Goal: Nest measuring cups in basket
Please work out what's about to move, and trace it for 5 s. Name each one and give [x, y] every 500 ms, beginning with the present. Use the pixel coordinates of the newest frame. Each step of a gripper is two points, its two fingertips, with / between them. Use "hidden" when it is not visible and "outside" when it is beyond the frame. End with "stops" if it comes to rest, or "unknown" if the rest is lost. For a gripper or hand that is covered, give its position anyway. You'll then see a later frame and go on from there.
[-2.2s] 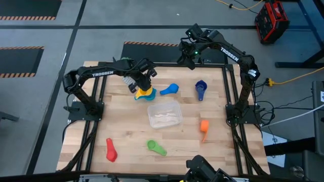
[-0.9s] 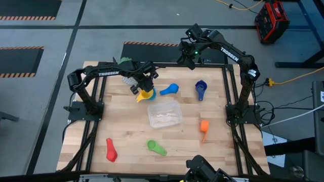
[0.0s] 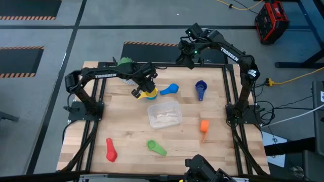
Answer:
navy blue measuring cup: [201, 89] [201, 89] [201, 89] [201, 89] [201, 89] [201, 89] [201, 89] [201, 89] [201, 90] [200, 89] [194, 87]
robot's left gripper: [151, 89]/[150, 89] [138, 82]/[138, 82] [136, 86]/[136, 87] stops
robot's right gripper: [176, 63]/[176, 61] [179, 61]/[179, 58] [195, 70]/[195, 67] [199, 78]/[199, 76] [198, 82]/[197, 79] [197, 82]/[197, 80] [197, 82]/[197, 80] [198, 82]/[197, 80] [198, 86]/[198, 83] [198, 85]/[197, 83] [195, 82]/[195, 82]

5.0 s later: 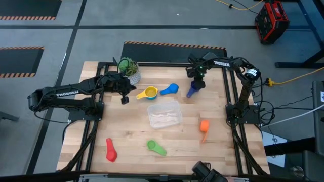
navy blue measuring cup: [194, 87] [189, 80] [177, 76] [165, 72] [154, 72] [149, 79] [148, 85] [149, 89] stops
robot's right gripper: [195, 82]/[195, 82] [191, 74]/[191, 74] [184, 61]/[184, 61] [170, 64]/[170, 63] [159, 67]/[159, 67] [154, 75]/[154, 74] [153, 82]/[153, 82] [153, 85]/[154, 85] stops

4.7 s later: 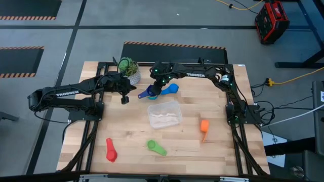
robot's right gripper: [154, 87]/[154, 86] [154, 87]/[154, 86] [154, 87]/[154, 86] [153, 87]/[154, 86] [153, 88]/[154, 87] [153, 88]/[156, 84] [160, 85]/[164, 80] [179, 78]/[180, 72] [181, 78]/[180, 72] [186, 86]/[186, 81] [190, 101]/[188, 95]

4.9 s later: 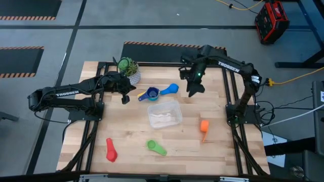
orange measuring cup: [205, 128] [205, 128] [205, 128] [205, 128] [205, 128] [204, 128] [204, 129] [204, 129] [201, 129] [197, 130] [197, 130]
robot's right gripper: [189, 98]/[187, 93] [201, 113]/[200, 106] [221, 122]/[221, 114] [216, 121]/[215, 114] [214, 122]/[213, 114] [212, 123]/[210, 115] [210, 124]/[208, 116] [210, 124]/[208, 117] [205, 125]/[203, 117] [197, 124]/[195, 116] [193, 124]/[189, 117]

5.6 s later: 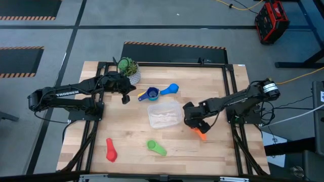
orange measuring cup: [198, 130] [198, 131] [197, 131] [194, 125] [184, 111] [168, 97] [154, 86] [152, 89] [151, 91] stops
robot's right gripper: [193, 125]/[188, 118] [192, 126]/[188, 120] [191, 123]/[190, 122] [195, 117]/[195, 117] [180, 95]/[180, 95] [162, 78]/[162, 78] [158, 83]/[158, 83] [156, 85]/[156, 85] [156, 88]/[156, 87] stops

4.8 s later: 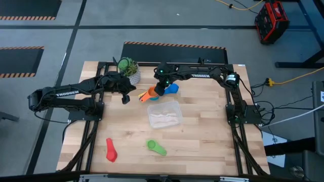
robot's right gripper: [155, 88]/[156, 87] [156, 85]/[158, 83] [163, 78]/[164, 76] [164, 78]/[164, 75] [164, 76]/[165, 74] [165, 74]/[166, 72] [166, 76]/[168, 71] [173, 84]/[174, 78] [175, 86]/[176, 79] [174, 87]/[175, 80] [172, 88]/[173, 81]

